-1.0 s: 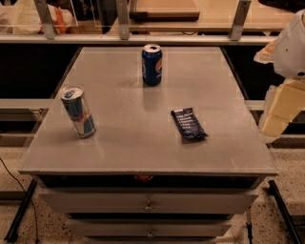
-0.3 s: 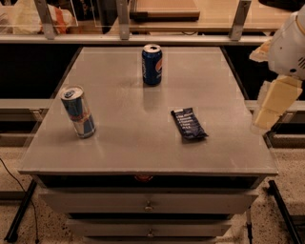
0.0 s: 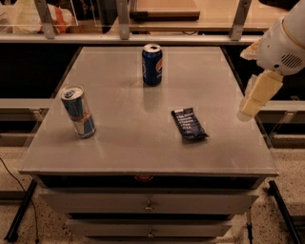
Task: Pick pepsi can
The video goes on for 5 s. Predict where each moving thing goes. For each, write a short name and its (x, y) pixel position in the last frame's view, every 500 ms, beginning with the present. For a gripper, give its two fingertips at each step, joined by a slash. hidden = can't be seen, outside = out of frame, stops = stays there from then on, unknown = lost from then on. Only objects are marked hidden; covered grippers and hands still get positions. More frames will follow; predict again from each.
robot gripper: (244, 117)/(242, 55) (217, 104)/(226, 57) (206, 101)/(220, 60) (202, 101)/(219, 61) (189, 96)/(209, 58) (177, 91)/(197, 52) (166, 87)/(186, 50) (157, 85)/(175, 49) (149, 82)/(166, 47) (144, 79)/(158, 45) (141, 75)/(153, 48)

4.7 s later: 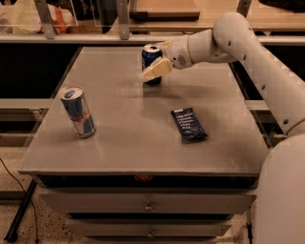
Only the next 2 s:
blue Pepsi can: (152, 65) (150, 66) (152, 63) (156, 55) (162, 42)
robot gripper: (142, 78)/(156, 45) (140, 73)/(152, 50) (142, 68)/(153, 47) (146, 61)/(157, 39) (151, 49)/(163, 26)

